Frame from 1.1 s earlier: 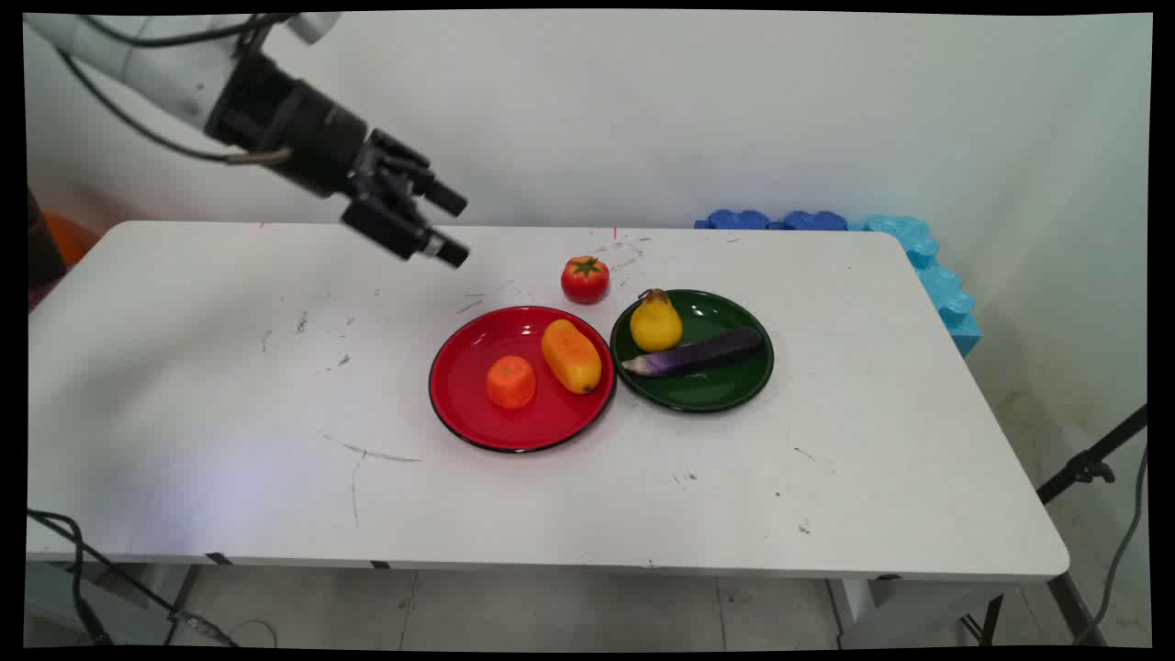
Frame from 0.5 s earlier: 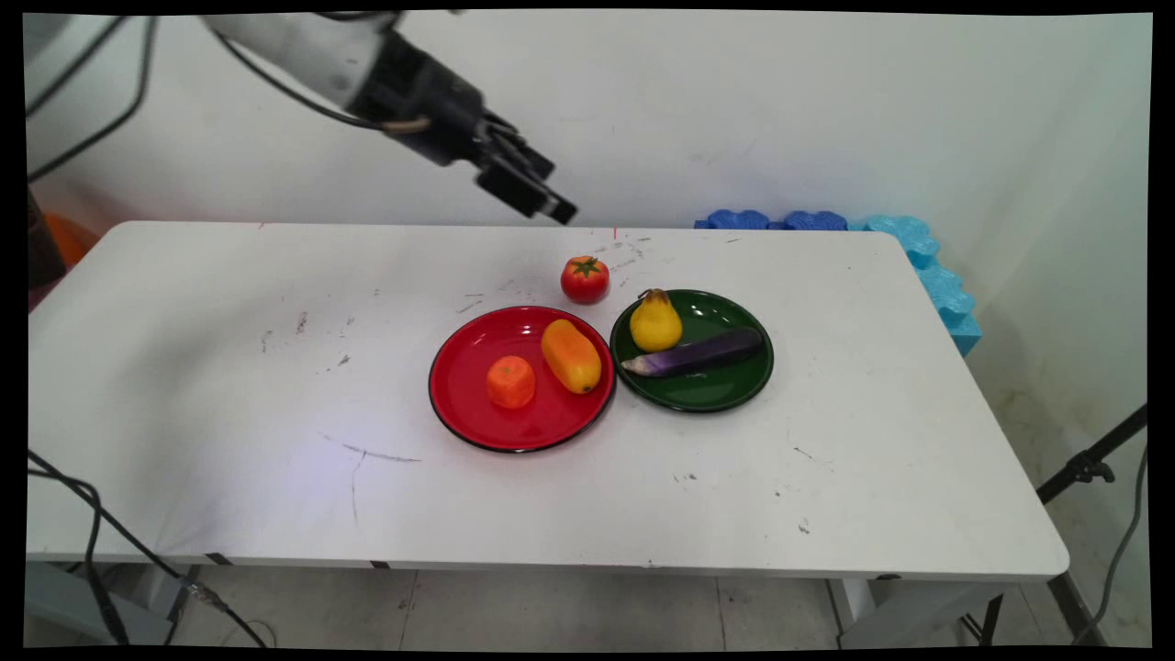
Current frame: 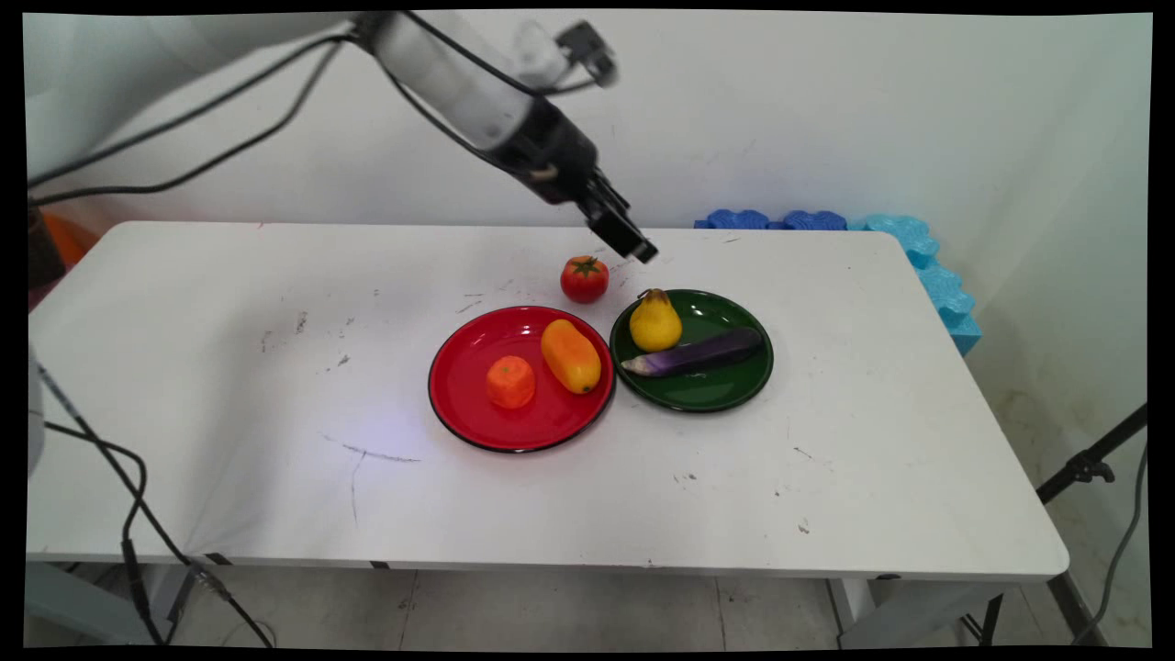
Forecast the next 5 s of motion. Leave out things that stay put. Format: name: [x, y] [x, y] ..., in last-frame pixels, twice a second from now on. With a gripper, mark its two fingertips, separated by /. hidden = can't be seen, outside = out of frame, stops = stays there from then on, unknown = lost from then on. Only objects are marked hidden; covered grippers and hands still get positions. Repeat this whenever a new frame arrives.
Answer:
purple eggplant: [694, 354] [694, 354] [694, 354] [693, 353] [693, 343] [691, 334] [670, 343] [649, 352] [640, 398] [632, 446] [626, 481]
black robot gripper: [650, 255]/[626, 209] [686, 308]/[662, 263] [710, 347]/[689, 305] [715, 358]/[701, 324] [714, 346]/[705, 325] [711, 335]/[704, 315] [690, 345]/[688, 322] [670, 354]/[673, 330] [657, 401]/[662, 377] [644, 452]/[652, 428] [635, 488]/[644, 465]

